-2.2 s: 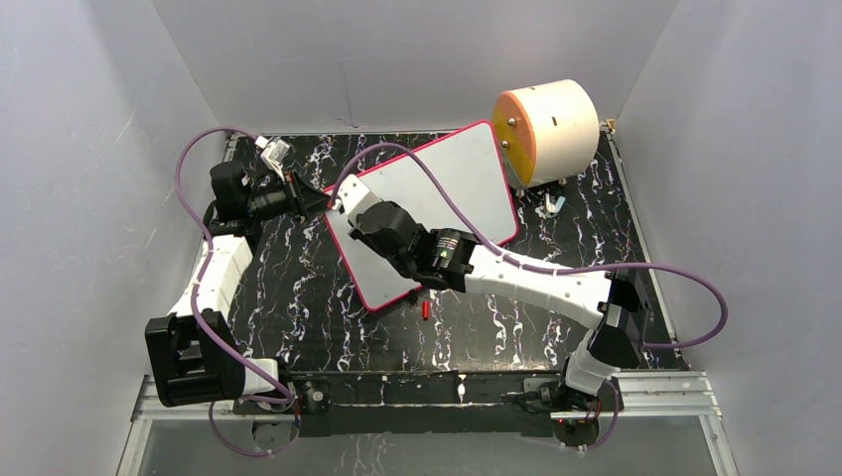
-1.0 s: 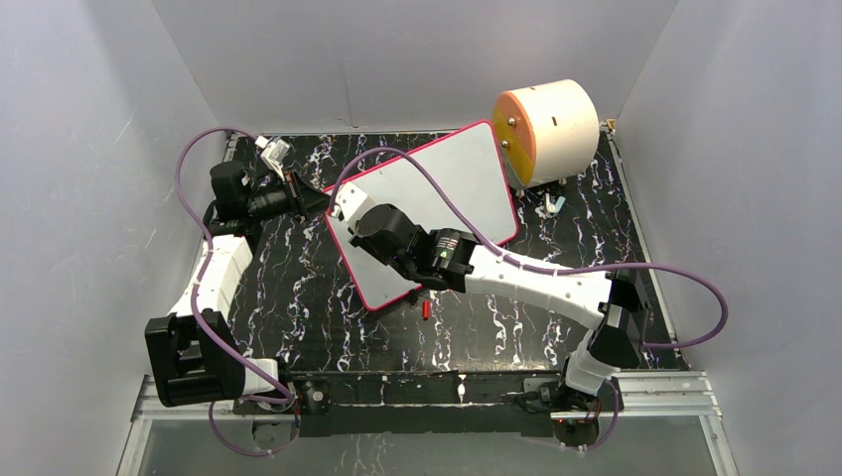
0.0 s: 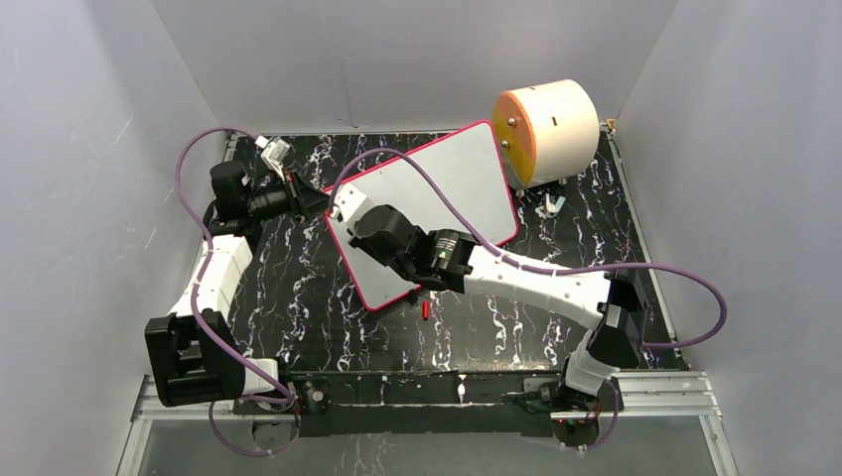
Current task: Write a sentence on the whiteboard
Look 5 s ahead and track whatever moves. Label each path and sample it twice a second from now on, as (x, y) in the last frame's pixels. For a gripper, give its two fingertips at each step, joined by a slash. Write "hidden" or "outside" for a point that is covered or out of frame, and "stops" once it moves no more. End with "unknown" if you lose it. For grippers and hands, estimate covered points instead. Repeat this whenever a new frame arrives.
robot's right gripper: (373, 233)/(376, 230) (374, 236)/(377, 233) (379, 245)/(382, 242) (386, 244)/(389, 241) (385, 236)/(387, 233) (385, 238)/(387, 235) (384, 234)/(387, 232) (383, 234)/(385, 231) (387, 240)/(389, 237) (392, 238)/(394, 235) (389, 233)/(392, 230)

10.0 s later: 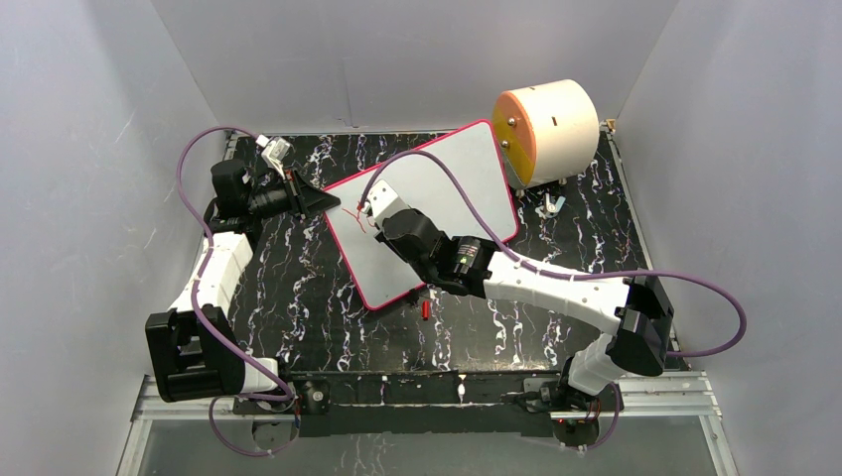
robot's right gripper: (400, 226)/(403, 224) (400, 226)/(403, 223) (400, 225)/(403, 223) (400, 223)/(402, 221) (403, 229)/(406, 227) (407, 233)/(410, 231) (416, 232)/(419, 230) (418, 213)/(421, 211) stops

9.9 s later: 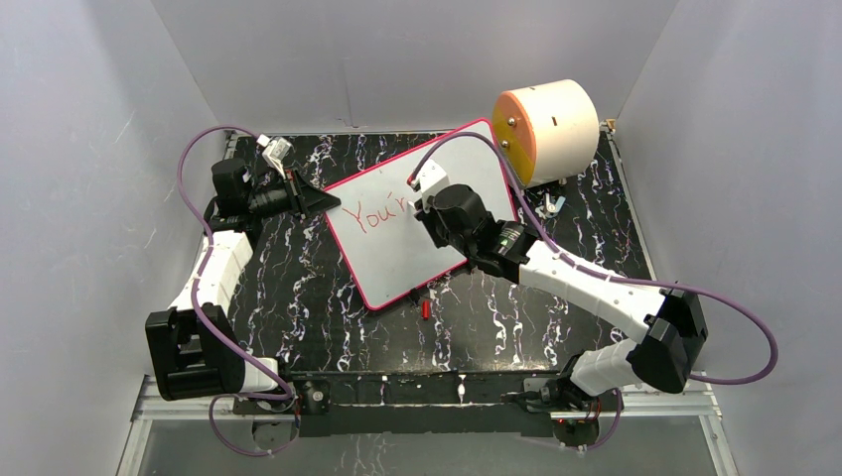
white marker with red tip: (420, 208) (422, 207) (422, 205) (422, 205) (421, 203) (420, 202) (420, 206) (421, 208) (425, 210) (434, 209) (439, 209)
robot's left gripper: (339, 200)/(340, 200) (339, 200)/(340, 200) (339, 200)/(340, 200) (339, 200)/(340, 200) (339, 200)/(340, 200) (339, 200)/(340, 200) (339, 200)/(340, 200) (339, 200)/(340, 201) (339, 200)/(340, 201) (336, 199)/(340, 200) (300, 186)/(327, 184)
robot's right gripper: (427, 219)/(430, 216) (431, 216)/(434, 214) (432, 215)/(435, 213) (432, 214)/(434, 212) (429, 211)/(432, 209) (427, 212)/(430, 210) (428, 218)/(431, 216) (432, 222)/(435, 220) (439, 224)/(442, 222) (444, 223)/(447, 220) (446, 217)/(449, 215)

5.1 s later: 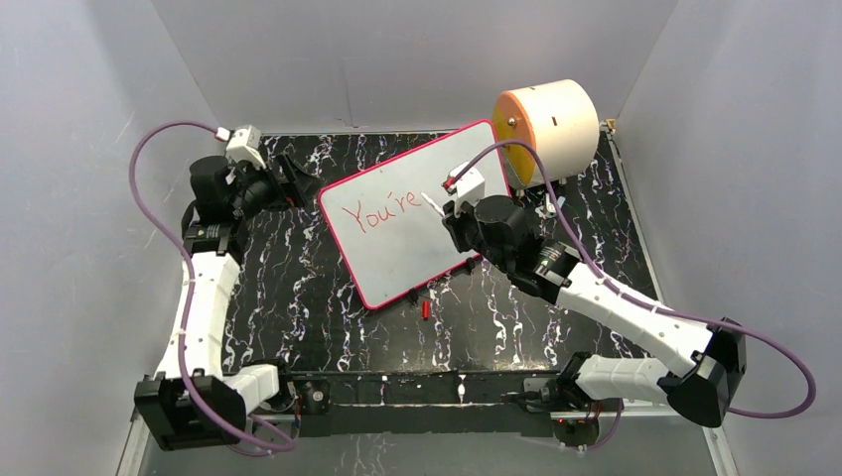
white marker with red tip: (439, 209) (430, 216) (425, 218) (422, 220) (422, 224) (423, 231) (421, 230) (421, 229) (418, 232) (429, 212) (443, 201)
robot's left gripper: (295, 183)/(323, 180) (308, 194)/(328, 182) (360, 208)/(373, 195) (398, 211)/(405, 201) (406, 201)/(407, 199) (408, 209)/(408, 207) (406, 207)/(407, 205) (406, 208)/(406, 206) (402, 212)/(403, 210) (366, 205)/(372, 200) (326, 219)/(343, 214)
robot's right gripper: (445, 218)/(448, 216) (437, 223)/(440, 221) (430, 230)/(433, 228) (428, 229)/(431, 227) (428, 232)/(431, 230) (427, 236)/(439, 227) (420, 233)/(434, 225) (424, 230)/(426, 228) (422, 231)/(424, 229) (433, 213)/(435, 211) (451, 202)/(454, 200)

